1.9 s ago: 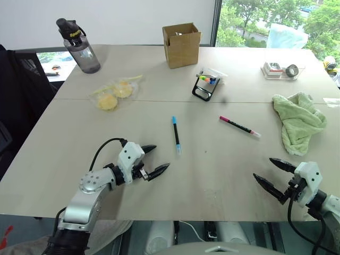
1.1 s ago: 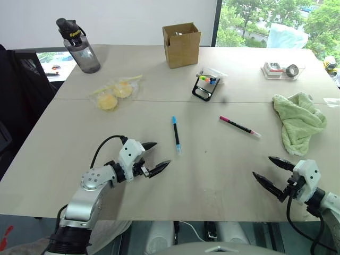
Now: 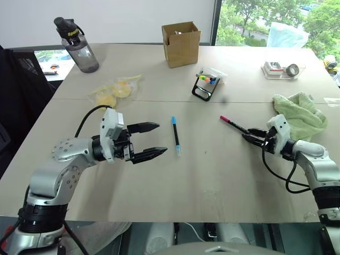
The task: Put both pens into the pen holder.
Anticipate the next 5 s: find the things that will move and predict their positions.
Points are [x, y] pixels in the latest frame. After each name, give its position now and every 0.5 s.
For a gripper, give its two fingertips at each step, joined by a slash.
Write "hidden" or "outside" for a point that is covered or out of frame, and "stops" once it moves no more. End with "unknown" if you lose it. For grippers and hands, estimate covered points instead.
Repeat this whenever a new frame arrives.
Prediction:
black pen with pink cap: [240, 128] [220, 121] [203, 106] [195, 107] [198, 123] [209, 130] [205, 106] [200, 83] [204, 72] [207, 73] [207, 72]
left gripper: [160, 125]/[168, 149] [173, 105]/[185, 114] [182, 84]/[186, 82] [182, 89]/[186, 88] [196, 102]/[199, 106] [215, 113]/[217, 120] [194, 99]/[202, 110] [173, 86]/[186, 100] [150, 90]/[168, 103] [143, 89]/[162, 103] [140, 89]/[159, 102]
right gripper: [242, 135]/[248, 130] [225, 129]/[228, 125] [209, 117]/[212, 113] [204, 121]/[208, 114] [201, 134]/[211, 116] [196, 128]/[204, 112] [194, 104]/[199, 93] [192, 80]/[194, 73] [189, 70]/[191, 63] [191, 72]/[193, 65] [191, 78]/[199, 54]

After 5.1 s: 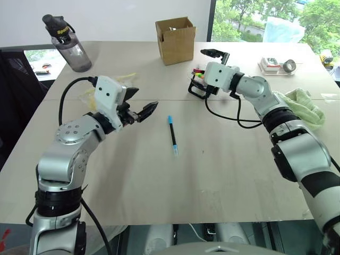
black pen with blue cap: [176, 135] [176, 135] [176, 135] [176, 135] [174, 136] [178, 122] [190, 125] [201, 128] [210, 116] [212, 75] [212, 79]
left gripper: [139, 89]/[158, 102] [152, 113]/[172, 121] [162, 133]/[182, 138] [170, 139]/[182, 141] [172, 136]/[176, 137] [176, 123]/[181, 125] [183, 125]/[189, 131] [190, 127]/[198, 138] [184, 124]/[193, 137] [141, 98]/[159, 107] [147, 100]/[164, 112]
right gripper: [191, 80]/[200, 51] [208, 122]/[217, 98] [224, 159]/[233, 139] [226, 156]/[238, 138] [226, 156]/[238, 137] [218, 138]/[232, 125] [213, 133]/[223, 124] [208, 128]/[213, 123] [205, 109]/[208, 105] [188, 72]/[191, 65] [195, 75]/[197, 69]

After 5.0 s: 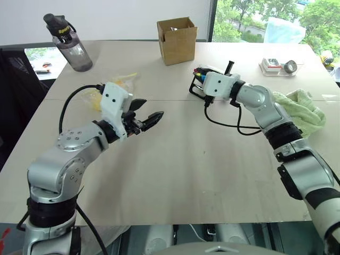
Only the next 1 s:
right gripper: [195, 75]/[197, 69] [198, 80]/[202, 64] [196, 73]/[210, 48]

